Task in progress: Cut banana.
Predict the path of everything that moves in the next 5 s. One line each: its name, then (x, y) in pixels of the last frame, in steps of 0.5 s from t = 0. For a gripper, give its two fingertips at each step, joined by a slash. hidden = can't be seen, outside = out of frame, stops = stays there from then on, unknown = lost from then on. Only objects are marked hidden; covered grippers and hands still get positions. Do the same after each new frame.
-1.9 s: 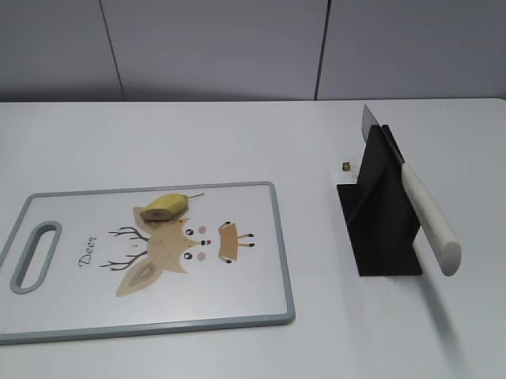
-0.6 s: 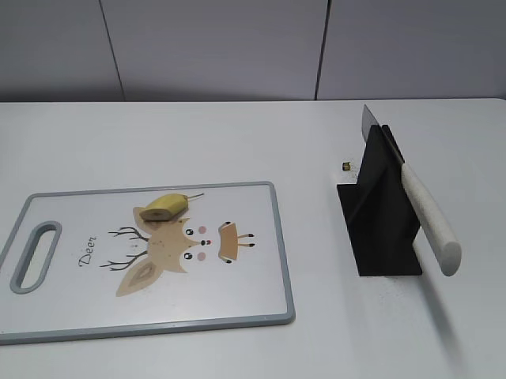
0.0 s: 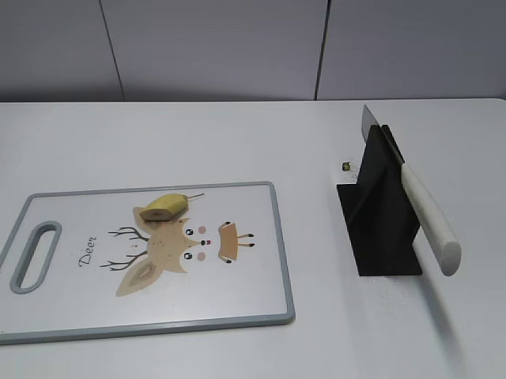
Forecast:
white-handled knife: (414, 189) (414, 189) (414, 189) (414, 189) (414, 189) (414, 189) (414, 189) (414, 189) (414, 189) (417, 186) (428, 175)
robot's right gripper: outside outside outside outside (473, 213)/outside (422, 234)/(480, 222) (402, 245)/(453, 235) (404, 253)/(443, 248) (417, 253)/(433, 252) (419, 246)/(436, 245) (430, 219)/(447, 219)

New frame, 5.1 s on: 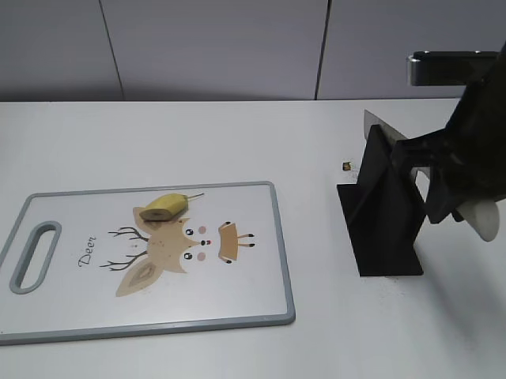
white-handled knife: (431, 173) (438, 150) (425, 102) (407, 48) (378, 3) (278, 46) (213, 103) (166, 123) (158, 130) (158, 130) (175, 144)
robot's left gripper: outside outside outside outside outside outside outside (51, 84)/(46, 129) (59, 112)/(54, 151) (65, 135)/(64, 148) (81, 145)/(81, 146)
robot's right gripper: (432, 216)/(449, 216) (439, 190)/(457, 190) (458, 140)/(477, 140) (472, 75)/(490, 73) (418, 41)/(429, 32) (340, 81)/(343, 71) (291, 115)/(289, 105) (242, 138)/(240, 129) (237, 136)/(236, 127) (237, 137)/(236, 127) (251, 148)/(250, 139)

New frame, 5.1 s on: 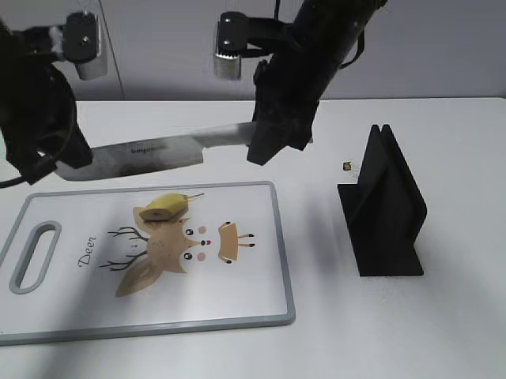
white-handled knife: (179, 148) (186, 171) (189, 176) (192, 180) (192, 185) (192, 186) (192, 191) (193, 197) (194, 199) (194, 199) (192, 180)
banana piece with stem: (167, 206) (167, 206) (167, 206) (167, 206) (167, 206) (167, 206) (167, 206) (167, 206) (167, 206) (167, 206) (163, 192)
banana slice: (159, 212) (159, 212) (159, 212) (159, 212) (159, 212) (159, 212) (159, 212) (161, 212) (161, 212) (161, 212) (157, 197)
robot's left gripper: (86, 161)/(86, 161) (95, 180)/(95, 181) (105, 185)/(105, 186) (109, 187)/(109, 187) (112, 189)/(112, 190) (113, 192)/(113, 192) (114, 195)/(114, 195) (119, 207)/(119, 208) (120, 211)/(120, 211) (120, 209)/(120, 210) (109, 189)/(109, 189)
robot's right gripper: (254, 158)/(253, 150) (254, 185)/(254, 176) (257, 195)/(258, 186) (257, 195)/(258, 186) (257, 200)/(258, 191) (257, 200)/(258, 191) (257, 204)/(258, 195) (259, 219)/(260, 210) (261, 222)/(262, 213) (260, 218)/(261, 209) (260, 191)/(261, 181)

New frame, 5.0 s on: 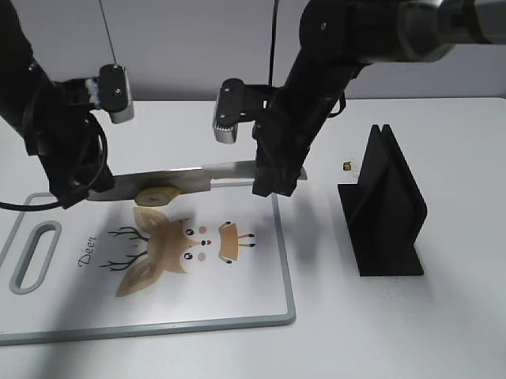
white-handled knife: (192, 178) (188, 180) (200, 189) (202, 174) (220, 130) (256, 91) (344, 76) (460, 74) (492, 88) (460, 125) (434, 158)
banana piece with stem: (163, 190) (158, 193) (174, 204) (177, 193) (183, 148) (204, 104) (280, 79) (396, 64) (442, 76) hidden hidden
banana slice: (157, 196) (152, 198) (168, 210) (170, 197) (174, 151) (191, 104) (266, 77) (380, 59) (426, 71) (405, 107) (379, 140)
robot's left gripper: (108, 186)/(108, 186) (98, 190)/(98, 190) (97, 175)/(97, 200) (36, 86)/(53, 132) outside outside outside stops
robot's right gripper: (260, 188)/(261, 179) (259, 192)/(259, 182) (261, 192)/(260, 184) (261, 180)/(261, 171) (270, 129)/(272, 120) (312, 121)/(319, 113) (381, 127)/(393, 120) outside outside (464, 172)/(482, 170) (437, 186)/(454, 184)

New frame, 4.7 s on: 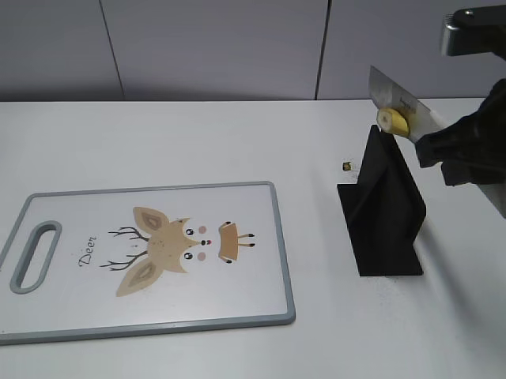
white-handled knife: (445, 144) (428, 166) (414, 184) (414, 189) stops
banana slice: (393, 122) (372, 151) (349, 176) (322, 194) (312, 200) stops
robot's right gripper: (451, 176)/(468, 174) (430, 194)/(446, 192) (413, 231)/(429, 230) (408, 245)/(429, 244) (391, 228)/(461, 226) (471, 154)/outside outside outside stops

